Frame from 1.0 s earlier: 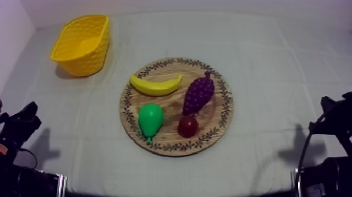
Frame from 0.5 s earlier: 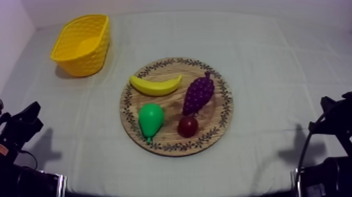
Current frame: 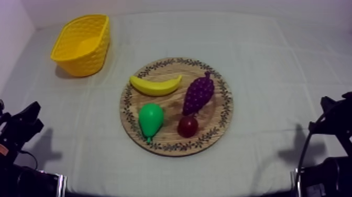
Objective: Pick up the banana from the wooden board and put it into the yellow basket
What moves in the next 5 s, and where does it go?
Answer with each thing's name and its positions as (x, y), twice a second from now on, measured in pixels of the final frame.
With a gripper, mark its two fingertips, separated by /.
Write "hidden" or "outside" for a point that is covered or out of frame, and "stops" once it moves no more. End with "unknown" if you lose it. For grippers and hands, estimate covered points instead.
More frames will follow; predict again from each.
robot's left gripper: (39, 106)/(39, 106) (38, 103)/(38, 103) (31, 86)/(31, 86) (41, 45)/(41, 45) (87, 22)/(87, 22) (127, 25)/(128, 26) (137, 55)/(137, 57) (133, 60)/(138, 79) (135, 56)/(142, 86) (138, 62)/(145, 88) (147, 70)/(153, 92)

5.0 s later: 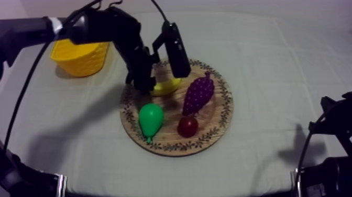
yellow toy banana: (156, 87) (156, 80) (150, 69) (120, 15) (80, 19) (78, 31) (76, 44) (76, 50) stops
robot's left gripper: (147, 70)/(153, 92) (154, 79)/(159, 92) (152, 72)/(157, 83) (118, 9)/(126, 18) (79, 21)/(88, 27) (82, 44)/(91, 48) (81, 42)/(92, 48) (85, 41)/(89, 43) (70, 45)/(70, 45) (44, 87)/(44, 87) (37, 109)/(37, 109)

